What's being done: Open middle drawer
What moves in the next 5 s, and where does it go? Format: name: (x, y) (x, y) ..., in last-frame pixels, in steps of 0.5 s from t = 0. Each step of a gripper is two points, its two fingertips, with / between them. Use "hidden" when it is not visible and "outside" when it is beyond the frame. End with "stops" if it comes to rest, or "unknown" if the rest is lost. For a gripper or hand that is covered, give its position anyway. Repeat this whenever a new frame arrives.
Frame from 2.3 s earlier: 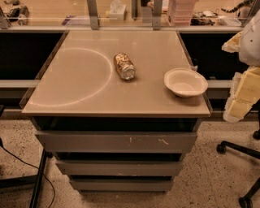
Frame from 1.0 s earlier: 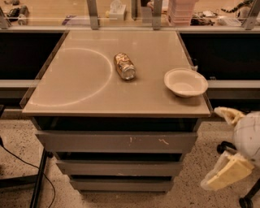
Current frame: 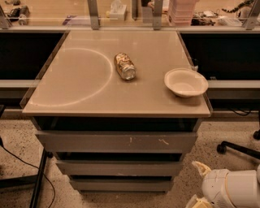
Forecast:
robot gripper: (193, 163)/(184, 206) (186, 169)/(177, 206) (180, 174)/(170, 206) (175, 178)/(166, 206) (176, 173)/(165, 206) (174, 161)/(160, 198) (171, 156)/(156, 191) (169, 155)/(153, 187) (169, 155)/(151, 186) (171, 154)/(150, 182) (169, 155)/(149, 183)

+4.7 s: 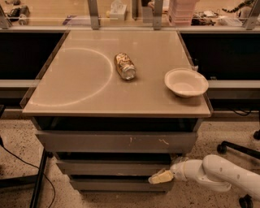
gray drawer: (119, 165) (119, 166) (119, 169) (119, 171) (119, 174) (119, 174) (118, 176) (118, 178) (118, 180) stops
robot gripper: (171, 154)/(150, 180) (168, 156)/(149, 184) (166, 159)/(150, 189) (162, 166)/(151, 188) (159, 173)/(152, 187) (157, 176)/(155, 184) (156, 179)/(154, 186) (155, 182)/(154, 188) (156, 188)/(155, 192) (158, 196)/(157, 199) (162, 206)/(161, 206)

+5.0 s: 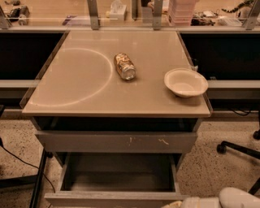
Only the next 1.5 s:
robot gripper: (162, 206)/(161, 206) outside outside (175, 205)/(175, 206)

